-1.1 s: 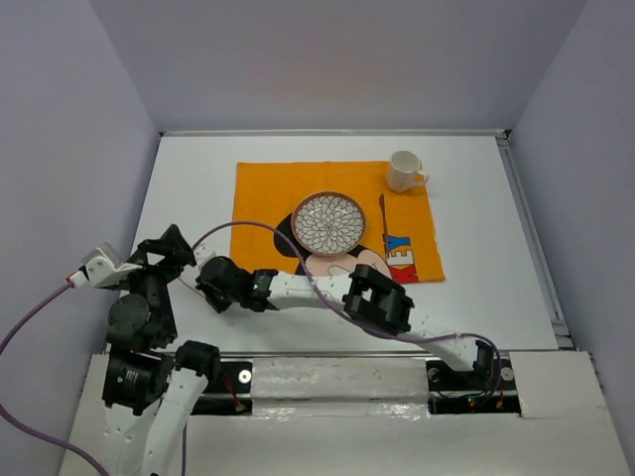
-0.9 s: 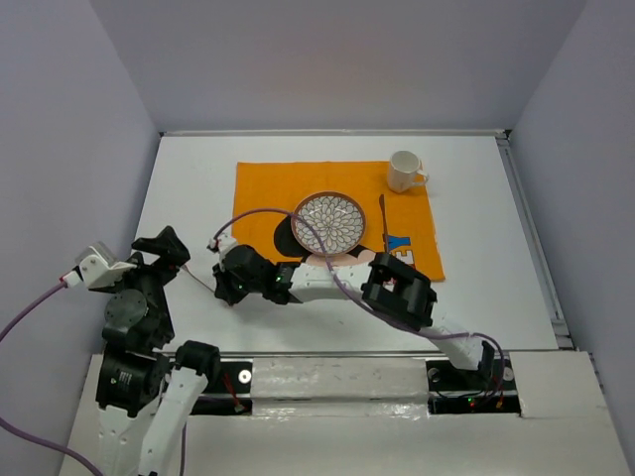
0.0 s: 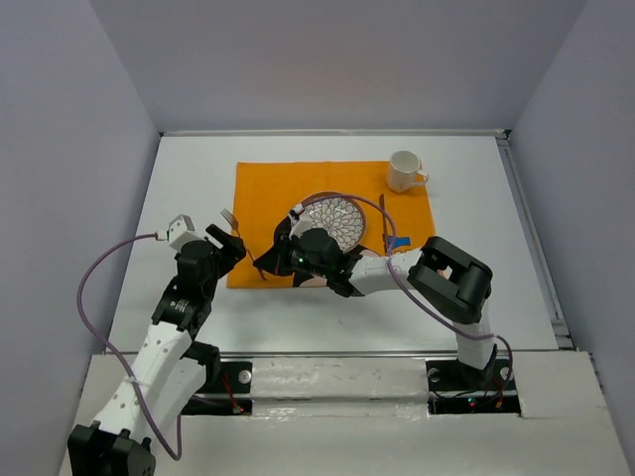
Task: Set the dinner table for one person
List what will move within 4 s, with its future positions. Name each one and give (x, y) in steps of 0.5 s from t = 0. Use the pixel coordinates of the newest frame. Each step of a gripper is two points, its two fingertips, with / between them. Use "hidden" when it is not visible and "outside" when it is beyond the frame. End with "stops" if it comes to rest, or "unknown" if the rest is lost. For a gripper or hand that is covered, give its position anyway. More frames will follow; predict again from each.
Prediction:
copper fork: (243, 244) (245, 242) (247, 240) (258, 235) (273, 234) stops
robot's left gripper: (219, 254)/(239, 239) (235, 238)/(244, 230) (244, 233)/(245, 233) (257, 223)/(258, 223) (272, 225)/(273, 225) (274, 227)/(275, 227) (269, 225)/(280, 224) (244, 197)/(276, 191) (198, 191)/(231, 186)
robot's right gripper: (254, 261)/(254, 261) (256, 260)/(256, 260) (257, 262)/(257, 262) (279, 258)/(296, 254) (338, 263)/(357, 258) (349, 270)/(369, 265) (347, 273)/(373, 267) (352, 256)/(381, 249) (422, 218)/(454, 219)

